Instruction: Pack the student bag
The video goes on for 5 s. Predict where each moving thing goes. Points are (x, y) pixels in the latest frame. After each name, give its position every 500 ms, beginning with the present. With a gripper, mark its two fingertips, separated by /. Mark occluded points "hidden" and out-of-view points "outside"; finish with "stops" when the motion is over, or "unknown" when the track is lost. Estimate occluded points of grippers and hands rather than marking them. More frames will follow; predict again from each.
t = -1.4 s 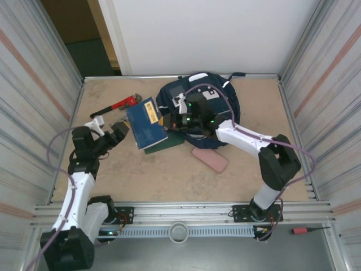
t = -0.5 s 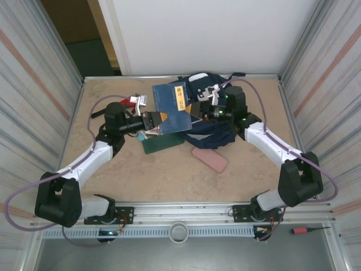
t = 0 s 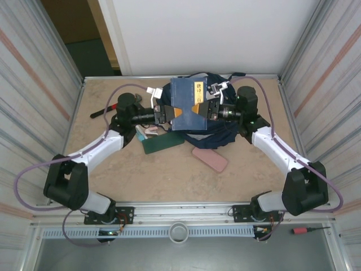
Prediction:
blue book with yellow label: (189, 104) (213, 107) (236, 110) (251, 113) (233, 117) (215, 112) (206, 102) hidden hidden hidden hidden
navy backpack: (200, 108) (200, 108) (200, 108) (200, 108) (199, 109) (200, 110) (200, 110) (203, 109) (202, 105) (201, 100) (200, 96)
robot's left gripper: (181, 112)/(181, 113) (195, 106)/(203, 115) (208, 116)/(215, 130) (212, 122)/(212, 123) (205, 93)/(206, 93) (208, 94)/(208, 95) (207, 93)/(208, 93) (199, 95)/(208, 100) (154, 107)/(165, 104) (166, 114)/(170, 113) (172, 112)/(173, 112)
robot's right gripper: (193, 108)/(194, 108) (249, 102)/(250, 103) (253, 110)/(254, 111) (256, 118)/(257, 119) (240, 130)/(241, 131) (217, 116)/(218, 117) (213, 104)/(219, 111) (236, 124)/(246, 133) (235, 121)/(239, 124) (233, 107)/(237, 110) (231, 98)/(242, 103)

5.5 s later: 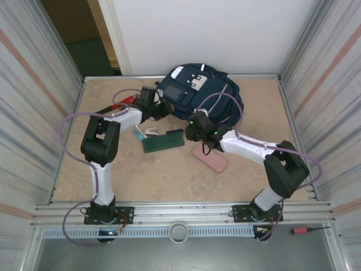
navy backpack: (200, 96) (200, 96) (200, 96) (200, 96) (197, 97) (194, 98) (192, 99) (189, 101) (185, 103) (182, 105) (181, 105)
robot's left gripper: (173, 110)/(173, 110) (174, 110)/(174, 110) (174, 111)/(175, 111) (173, 112)/(173, 112) (167, 112)/(168, 112) (154, 107)/(161, 107) (190, 121)/(194, 132) (194, 126)/(195, 126) (179, 115)/(181, 124) (194, 123)/(196, 132) (189, 125)/(189, 125)
robot's right gripper: (190, 130)/(199, 130) (188, 127)/(196, 127) (193, 121)/(197, 122) (200, 125)/(201, 125) (217, 128)/(218, 128) (209, 129)/(210, 129) (206, 130)/(207, 130) (214, 129)/(214, 129) (212, 127)/(213, 128) (200, 130)/(201, 130) (217, 124)/(217, 125)

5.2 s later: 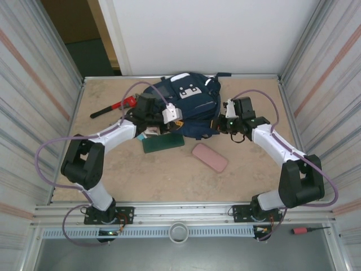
navy backpack: (182, 106) (180, 108) (178, 109) (178, 111) (177, 113) (178, 114) (178, 114) (178, 114) (176, 110) (173, 105) (182, 106)
robot's left gripper: (181, 119)/(182, 124) (193, 118)/(194, 130) (188, 123)/(188, 124) (178, 117)/(180, 126) (195, 122)/(195, 126) (190, 124)/(190, 124) (190, 122)/(190, 122) (192, 124)/(192, 124) (182, 113)/(182, 114) (183, 117)/(183, 117) (184, 118)/(184, 119)
robot's right gripper: (212, 125)/(213, 125) (200, 125)/(201, 125) (208, 122)/(209, 122) (208, 123)/(208, 123) (203, 120)/(203, 120) (218, 116)/(218, 116) (222, 111)/(230, 117) (213, 101)/(215, 105) (229, 111)/(229, 111) (214, 90)/(220, 100) (211, 96)/(211, 96)

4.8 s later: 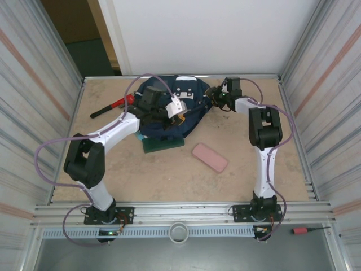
navy backpack: (173, 106) (196, 106) (206, 104) (206, 104) (204, 105) (206, 105) stops
robot's left gripper: (184, 119)/(184, 119) (186, 112)/(186, 113) (182, 105)/(185, 109) (161, 106)/(173, 111) (192, 115)/(199, 119) (199, 120)/(206, 126) (201, 118)/(208, 124) (202, 114)/(210, 120) (205, 116)/(211, 122) (204, 117)/(210, 122) (204, 118)/(205, 118)
robot's right gripper: (206, 93)/(209, 97) (233, 96)/(233, 96) (234, 120)/(235, 120) (219, 123)/(225, 127) (215, 124)/(216, 124) (215, 126)/(215, 127) (216, 128)/(216, 128) (216, 129)/(216, 129) stops

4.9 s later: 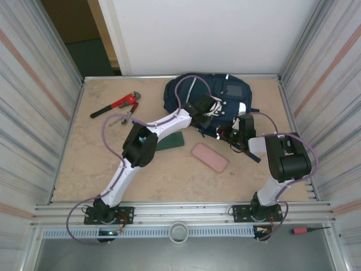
navy backpack: (208, 104) (208, 105) (208, 106) (207, 107) (208, 108) (212, 108) (214, 107) stops
robot's left gripper: (204, 118)/(206, 119) (203, 117)/(204, 117) (198, 116)/(198, 116) (193, 115)/(193, 115) (203, 120)/(203, 120) (205, 120)/(205, 120) (193, 114)/(193, 114) (201, 117)/(201, 117) (204, 117)/(204, 117) (186, 109)/(186, 109) (197, 115)/(198, 115)
robot's right gripper: (218, 130)/(218, 130) (219, 131)/(219, 131) (223, 132)/(223, 132) (226, 128)/(229, 131) (222, 126)/(229, 133) (226, 126)/(226, 126) (233, 123)/(233, 123) (231, 120)/(237, 125) (231, 126)/(232, 126) (243, 122)/(243, 122) (218, 117)/(229, 121)

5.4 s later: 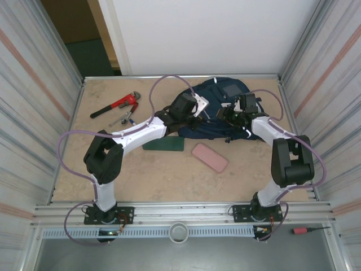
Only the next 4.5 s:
navy backpack: (219, 110) (218, 111) (220, 112) (222, 112) (223, 110) (222, 109) (217, 110) (212, 111) (204, 114) (202, 115)
robot's left gripper: (200, 116)/(200, 116) (188, 110)/(188, 110) (194, 109)/(194, 109) (200, 109)/(200, 109) (200, 109)/(200, 109) (199, 109)/(199, 109) (190, 102)/(190, 102) (182, 99)/(182, 99) (179, 101)/(179, 101) (180, 105)/(180, 105)
robot's right gripper: (219, 115)/(225, 119) (229, 117)/(229, 117) (233, 107)/(238, 111) (213, 126)/(224, 126) (207, 127)/(214, 126) (210, 123)/(214, 122) (220, 118)/(221, 118) (218, 111)/(218, 111) (218, 109)/(218, 109) (206, 123)/(214, 121)

